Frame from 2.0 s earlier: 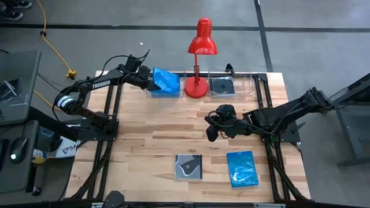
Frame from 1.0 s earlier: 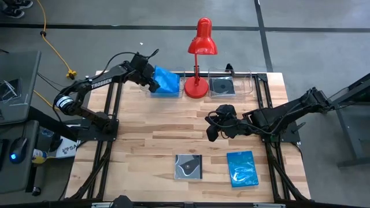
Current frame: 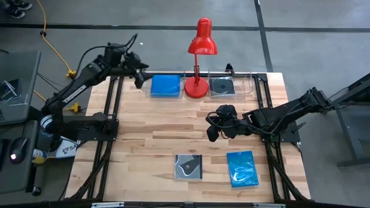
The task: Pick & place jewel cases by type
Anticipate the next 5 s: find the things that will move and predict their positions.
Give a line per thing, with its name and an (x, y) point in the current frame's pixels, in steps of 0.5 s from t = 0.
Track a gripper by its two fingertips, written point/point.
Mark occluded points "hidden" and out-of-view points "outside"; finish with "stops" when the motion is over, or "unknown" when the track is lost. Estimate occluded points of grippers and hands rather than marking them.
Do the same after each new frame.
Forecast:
robot's left gripper: (149, 66)/(154, 75) (150, 92)/(152, 103) (158, 123)/(160, 133) (155, 151)/(160, 157) (162, 165)/(167, 171) (169, 165)/(175, 169) (166, 163)/(173, 165) (168, 163)/(175, 165) (169, 162)/(177, 164) stops
robot's right gripper: (206, 119)/(206, 119) (213, 129)/(213, 129) (222, 142)/(223, 141) (220, 156)/(220, 156) (212, 164)/(213, 164) (211, 166)/(211, 166) (210, 164)/(210, 164) (206, 165)/(210, 163) (200, 171)/(206, 169) (199, 172)/(204, 170) (196, 169)/(202, 168)

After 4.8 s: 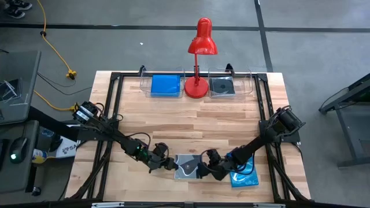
robot's left gripper: (170, 161)/(177, 164) (171, 161)/(178, 163) (171, 160)/(178, 163) (171, 160)/(178, 162) (171, 160)/(178, 163) (171, 159)/(178, 163) (171, 159)/(178, 162) (171, 159)/(178, 162) (171, 160)/(177, 166) (170, 158)/(174, 167) (167, 157)/(169, 168)
robot's right gripper: (197, 170)/(202, 169) (193, 166)/(198, 165) (192, 165)/(196, 164) (190, 166)/(195, 165) (189, 163)/(192, 162) (186, 160)/(190, 158) (188, 161)/(192, 159) (190, 161)/(192, 160) (192, 163)/(193, 163) (195, 169)/(195, 169) (199, 170)/(199, 169)

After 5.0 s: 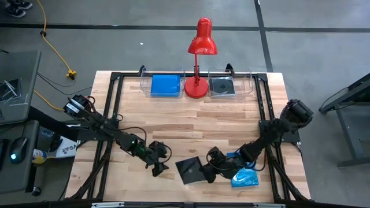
black jewel case: (191, 170) (193, 152) (202, 133) (212, 118) (223, 111) (238, 121) (283, 179) (318, 205) hidden hidden (211, 148)
robot's left gripper: (167, 157)/(169, 168) (171, 154)/(172, 165) (172, 152)/(174, 163) stops
robot's right gripper: (199, 170)/(199, 169) (203, 154)/(203, 153) (213, 137)/(213, 137) (223, 125)/(223, 125) (235, 121)/(235, 120) (250, 121)/(249, 120) (295, 172)/(294, 171) outside outside outside (225, 144)/(225, 144)

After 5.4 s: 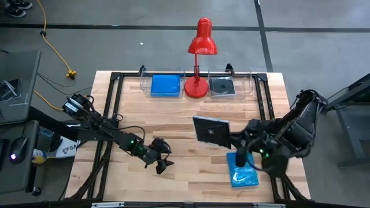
black jewel case: (212, 132) (224, 117) (235, 109) (234, 81) (234, 77) (228, 79) (221, 82) (218, 84) (217, 85) (215, 87) (214, 90)
red desk lamp: (200, 58) (200, 58) (200, 58) (200, 58) (200, 58) (200, 58) (200, 58) (199, 58) (197, 58) (194, 58) (190, 58)
clear plastic bin: (230, 83) (230, 83) (230, 83) (230, 83) (230, 83) (230, 83) (230, 83) (230, 84) (228, 86) (226, 87) (224, 88)
black jewel case: (222, 86) (222, 86) (222, 86) (222, 86) (222, 86) (222, 86) (222, 87) (220, 88) (218, 90) (216, 91) (215, 92)
robot's right gripper: (224, 134)/(225, 134) (232, 118)/(232, 118) (237, 110)/(238, 110) (238, 87)/(238, 87) (238, 74)/(238, 74) (232, 76)/(232, 76) (222, 78)/(222, 78) (221, 77)/(222, 77) (220, 81)/(221, 81) (219, 87)/(221, 88) (220, 87)/(224, 87)

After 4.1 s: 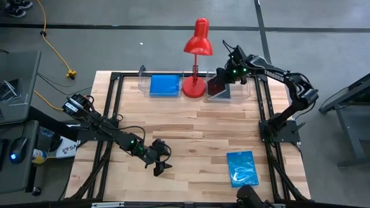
red desk lamp: (197, 58) (193, 58) (189, 58) (186, 58) stops
robot's right gripper: (219, 84)/(220, 84) (219, 88)/(222, 88) (222, 86)/(226, 86) (230, 80)/(234, 80) (237, 83)/(241, 83) (238, 109)/(239, 107) (241, 141)/(241, 140) (256, 154)/(256, 154) (265, 162)/(265, 162) (266, 169)/(266, 169) (263, 174)/(263, 174)

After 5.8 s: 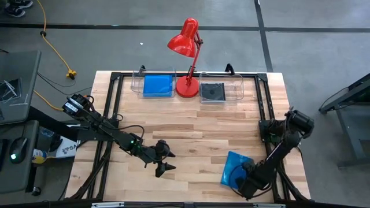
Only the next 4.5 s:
blue wrapped jewel case: (238, 171) (232, 169) (226, 163) (221, 158) (216, 154) stops
robot's left gripper: (176, 157)/(176, 168) (175, 155)/(176, 167) (177, 147)/(179, 157) (176, 148)/(179, 158) (183, 151)/(186, 160) (194, 150)/(199, 156) (200, 152)/(205, 158) stops
robot's right gripper: (252, 180)/(252, 180) (239, 179)/(239, 179) (222, 172)/(222, 172) (211, 165)/(211, 165) (230, 162)/(230, 162) (233, 164)/(233, 164) (232, 168)/(234, 168) (233, 166)/(240, 164) (228, 160)/(235, 159) (224, 159)/(230, 158)

